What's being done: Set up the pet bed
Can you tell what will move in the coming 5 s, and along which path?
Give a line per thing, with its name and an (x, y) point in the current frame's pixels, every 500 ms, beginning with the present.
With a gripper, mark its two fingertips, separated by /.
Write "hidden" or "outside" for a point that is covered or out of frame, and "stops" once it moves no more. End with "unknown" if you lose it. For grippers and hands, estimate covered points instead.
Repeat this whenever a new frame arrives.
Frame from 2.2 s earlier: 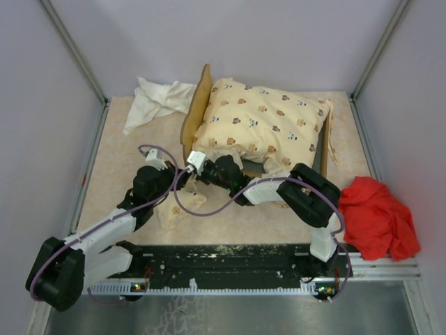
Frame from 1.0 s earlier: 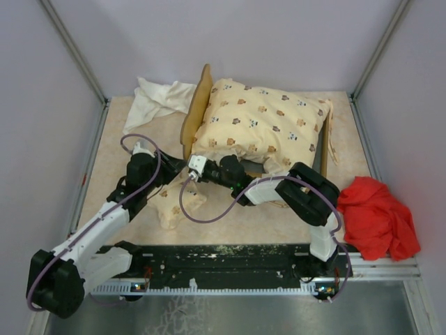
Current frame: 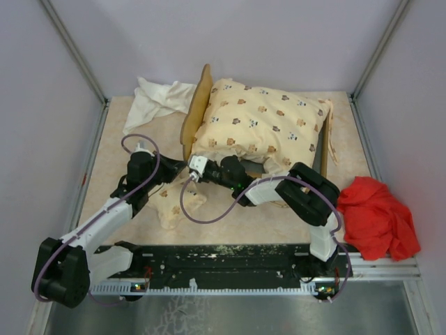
robot's left gripper: (186, 163)/(186, 163) (186, 160)/(186, 160) (187, 160)/(187, 160) (181, 154)/(181, 154) (163, 147)/(163, 147) (145, 153)/(145, 153) (145, 156)/(145, 156) (142, 155)/(142, 155) (147, 157)/(154, 151) (181, 166)/(188, 164) (180, 168)/(186, 167)
robot's right gripper: (187, 165)/(187, 163) (191, 188)/(192, 180) (181, 185)/(180, 177) (185, 184)/(185, 184) (202, 178)/(202, 178) (203, 173)/(203, 173) (208, 167)/(208, 167) (204, 173)/(204, 173) (204, 187)/(207, 178) (206, 167)/(213, 158) (208, 165)/(208, 165)

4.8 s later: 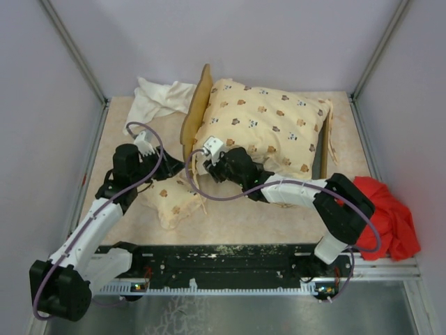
robot's left gripper: (179, 166)/(185, 164) (184, 171)/(189, 169) (195, 176)/(201, 175) (213, 177)/(222, 178) (224, 170)/(235, 170) (218, 177)/(218, 177) (218, 170)/(224, 171) (229, 175)/(238, 176) (219, 175)/(219, 175) (222, 171)/(230, 173) (232, 173)/(233, 174)
robot's right gripper: (206, 167)/(211, 161) (200, 164)/(200, 164) (217, 167)/(225, 164) (259, 174)/(271, 177) (264, 169)/(275, 173) (281, 179)/(281, 179) (285, 175)/(285, 175) (283, 173)/(283, 173) (293, 176)/(293, 176) stops

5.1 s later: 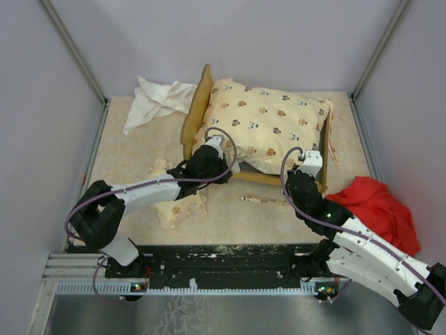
robot's left gripper: (231, 173)/(231, 173) (224, 172)/(224, 172) (216, 174)/(216, 174) (220, 177)/(220, 177) (221, 178)/(221, 178) (221, 178)/(221, 178) (218, 178)/(218, 178) (216, 178)/(216, 178) (213, 182)/(213, 182) (211, 183)/(211, 183) (214, 164)/(222, 165)
robot's right gripper: (291, 175)/(291, 175) (294, 175)/(294, 175) (301, 173)/(302, 173) (288, 166)/(299, 167) (259, 171)/(270, 169) (260, 171)/(268, 169) (269, 168)/(269, 168) (270, 163)/(271, 163) (276, 161)/(276, 161) (278, 166)/(278, 166) (271, 176)/(279, 175)

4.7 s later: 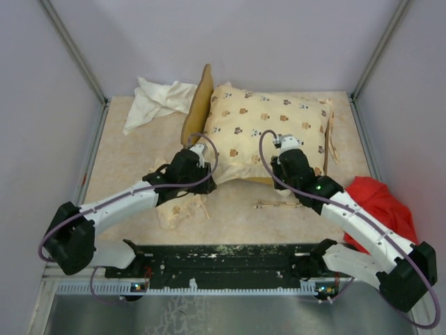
large cream animal-print cushion: (266, 135) (266, 135) (266, 135) (266, 135) (266, 135) (266, 135) (268, 137) (268, 137) (265, 136) (257, 132) (257, 132)
wooden pet bed frame: (255, 135) (255, 135) (255, 135) (255, 135) (255, 135) (255, 135) (256, 135) (256, 135) (255, 134) (249, 130) (248, 128)
robot's left gripper: (209, 185)/(216, 186) (220, 167)/(227, 168) (226, 177)/(234, 178) (225, 177)/(228, 177) (224, 178)/(231, 180) (226, 182)/(234, 185) (223, 182)/(223, 182) (214, 176)/(219, 177) (193, 156)/(194, 156) (177, 133)/(178, 133) (208, 149)/(214, 150)
robot's right gripper: (274, 175)/(278, 174) (268, 179)/(275, 178) (267, 185)/(277, 184) (280, 181)/(280, 181) (281, 180)/(281, 180) (280, 182)/(280, 182) (295, 187)/(295, 187) (279, 180)/(299, 181) (272, 174)/(291, 173) (276, 175)/(295, 175) (291, 172)/(310, 174)

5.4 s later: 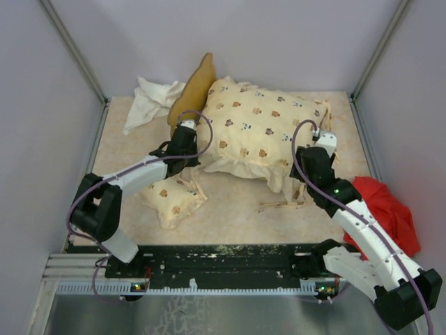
large cream animal-print cushion: (257, 132) (253, 133) (253, 133) (252, 133) (252, 133) (251, 131) (250, 129) (248, 126) (246, 122) stops
robot's left gripper: (195, 158)/(195, 158) (181, 151)/(184, 151) (215, 154)/(222, 156) (257, 176)/(264, 179) (248, 160)/(248, 160) (251, 165)/(256, 168) (266, 170)/(272, 176) (276, 171)/(276, 171) (255, 144)/(255, 144) (252, 142)/(252, 142) (250, 142)/(250, 142)
robot's right gripper: (297, 165)/(314, 168) (293, 174)/(305, 175) (291, 174)/(301, 176) (294, 171)/(306, 174) (286, 167)/(300, 170) (285, 169)/(287, 169) (275, 157)/(275, 157) (271, 154)/(275, 156) (278, 164)/(290, 162) (262, 175)/(271, 171) (269, 167)/(269, 167)

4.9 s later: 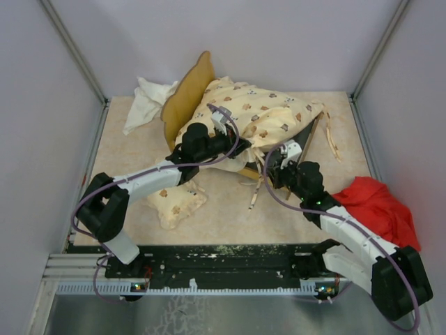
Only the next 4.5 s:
robot's right gripper: (266, 168)/(266, 168) (284, 150)/(284, 150) (284, 144)/(284, 144) (280, 139)/(280, 139) (279, 147)/(279, 147) (279, 150)/(279, 150) (281, 162)/(285, 161) (296, 165)/(303, 166) (302, 160)/(303, 160) (296, 151)/(312, 155)

